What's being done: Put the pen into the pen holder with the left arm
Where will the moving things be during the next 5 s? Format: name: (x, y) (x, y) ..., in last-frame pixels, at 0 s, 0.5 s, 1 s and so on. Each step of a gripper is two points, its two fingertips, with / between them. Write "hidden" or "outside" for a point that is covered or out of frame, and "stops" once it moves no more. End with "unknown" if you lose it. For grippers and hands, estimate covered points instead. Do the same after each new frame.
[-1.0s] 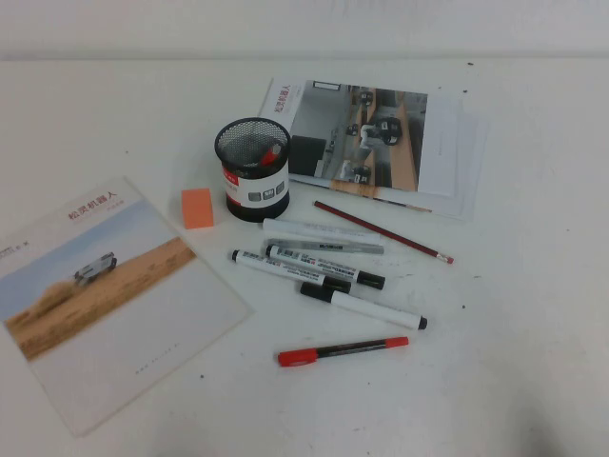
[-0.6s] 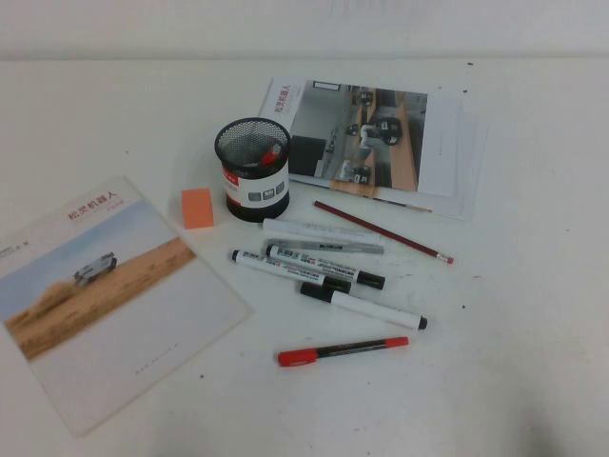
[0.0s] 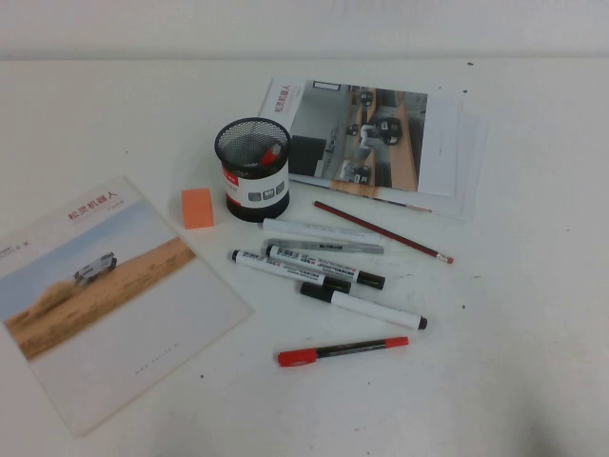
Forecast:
red and black pen: (343, 350) (343, 350) (343, 350) (343, 350) (343, 350) (343, 350) (343, 351) (343, 352) (338, 318) (325, 235) (302, 144)
robot's left gripper: outside outside outside (22, 363)/(22, 363) (176, 318)/(176, 318) (332, 344)/(332, 344) (346, 346)/(349, 366) (344, 347)/(348, 373) (340, 350)/(343, 368) (333, 320)/(334, 325) (294, 143)/(298, 148)

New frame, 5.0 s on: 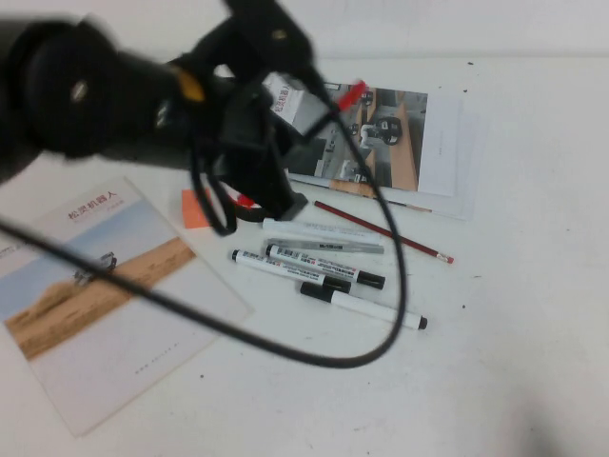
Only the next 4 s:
red and black pen: (302, 144) (219, 87) (230, 72) (248, 125) (263, 168) stops
robot's left gripper: (294, 143)/(298, 148) (211, 86)/(217, 89) (228, 72)/(233, 73) (235, 114)/(244, 115) (203, 97)/(220, 100) (68, 63)/(68, 63) outside outside outside

